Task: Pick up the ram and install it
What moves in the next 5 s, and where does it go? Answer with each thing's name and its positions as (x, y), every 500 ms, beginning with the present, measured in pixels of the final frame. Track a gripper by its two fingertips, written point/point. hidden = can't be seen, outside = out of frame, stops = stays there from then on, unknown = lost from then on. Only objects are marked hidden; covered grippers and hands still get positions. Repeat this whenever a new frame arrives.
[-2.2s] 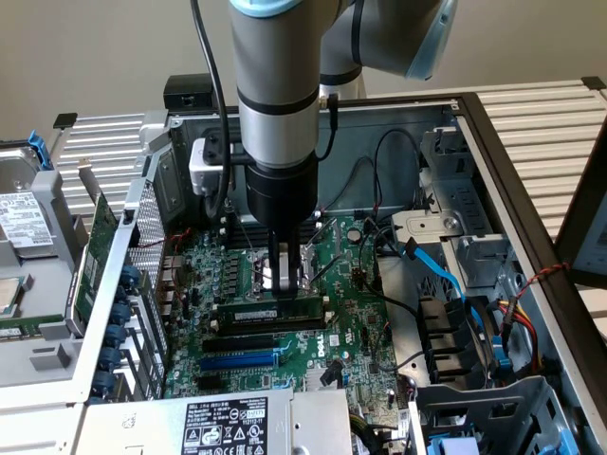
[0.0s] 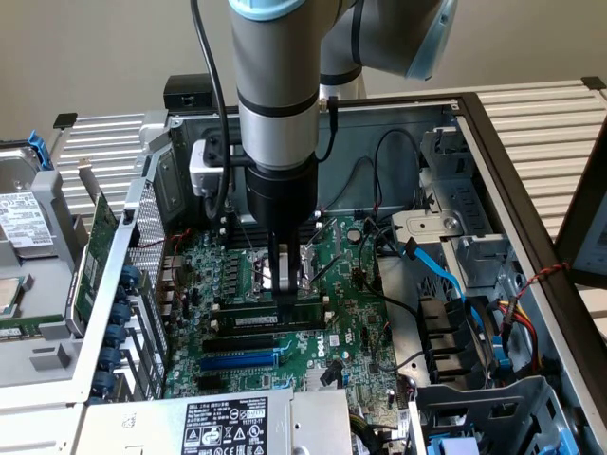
black robot gripper: (285, 323)/(285, 308) (285, 319)/(285, 303) (285, 316)/(285, 300) (283, 312)/(283, 303) (282, 310)/(282, 305) (279, 310)/(279, 306) (276, 310)/(276, 306) stops

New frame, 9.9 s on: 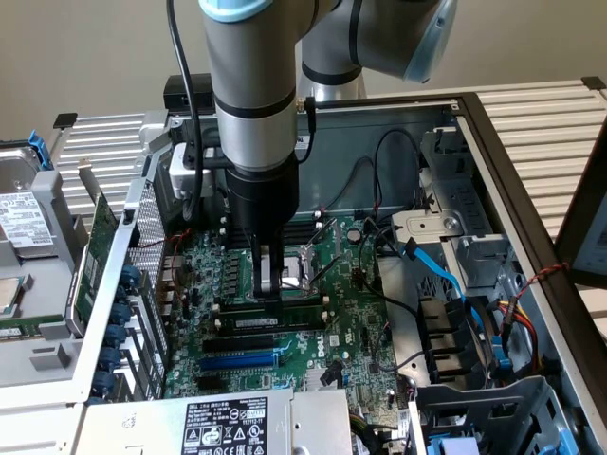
black robot gripper: (273, 316)/(273, 312) (273, 310)/(273, 306) (271, 302)/(271, 299) stops

